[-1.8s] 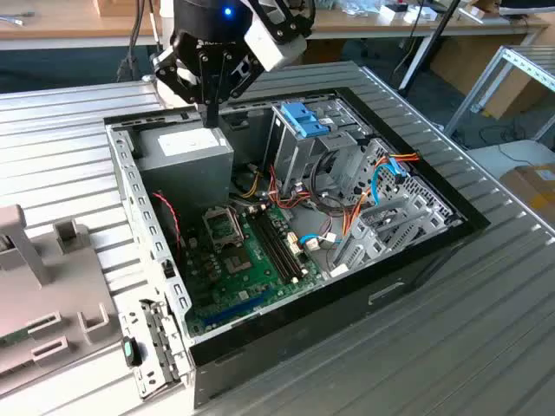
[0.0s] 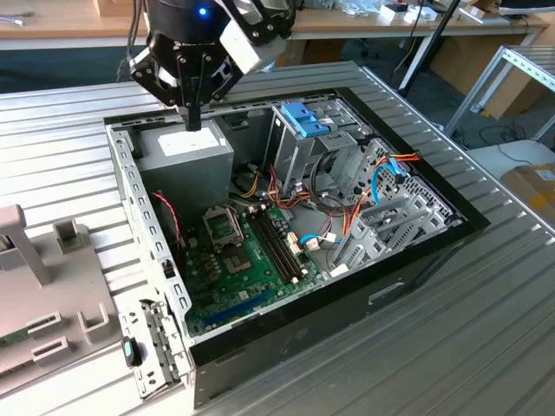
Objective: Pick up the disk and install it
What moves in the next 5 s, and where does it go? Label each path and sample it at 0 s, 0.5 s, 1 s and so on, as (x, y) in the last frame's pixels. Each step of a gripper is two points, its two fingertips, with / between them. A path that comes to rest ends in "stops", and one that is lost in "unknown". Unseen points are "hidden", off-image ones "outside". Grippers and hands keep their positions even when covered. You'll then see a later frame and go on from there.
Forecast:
gripper: (199, 127)/(198, 127) (181, 130)/(181, 130) (171, 132)/(171, 132) (163, 134)/(163, 134) (162, 134)/(161, 134) (161, 134)/(161, 134) (157, 135)/(157, 135) (152, 136)/(151, 136) (147, 137)/(146, 137) (146, 137)/(145, 137) (142, 138)/(141, 138)

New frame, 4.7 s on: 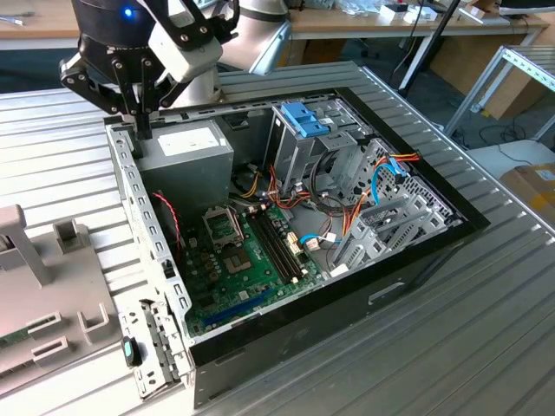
gripper: (144, 137)/(144, 137) (141, 138)/(140, 138) (140, 138)/(140, 138) (138, 138)/(137, 138) (136, 139)/(135, 139) (131, 139)/(131, 140) (120, 141)/(120, 142) (103, 145)/(102, 145) (80, 149)/(80, 149) (61, 152)/(61, 152) (61, 152)/(60, 152)

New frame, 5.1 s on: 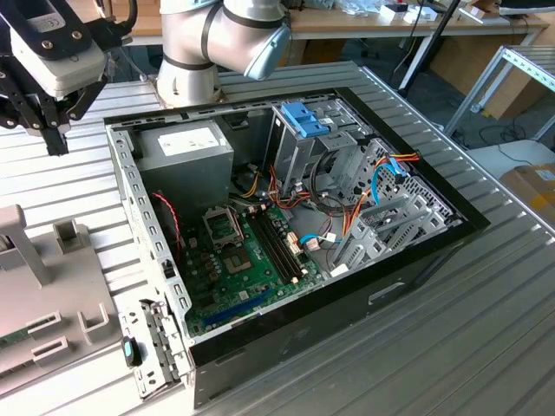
gripper: (61, 152)/(60, 152) (59, 153)/(58, 153) (51, 154)/(51, 154) (51, 154)/(50, 154) (51, 154)/(50, 154) (48, 155)/(48, 155) (37, 157)/(36, 157) (25, 159)/(25, 159) (6, 162)/(5, 162) outside outside

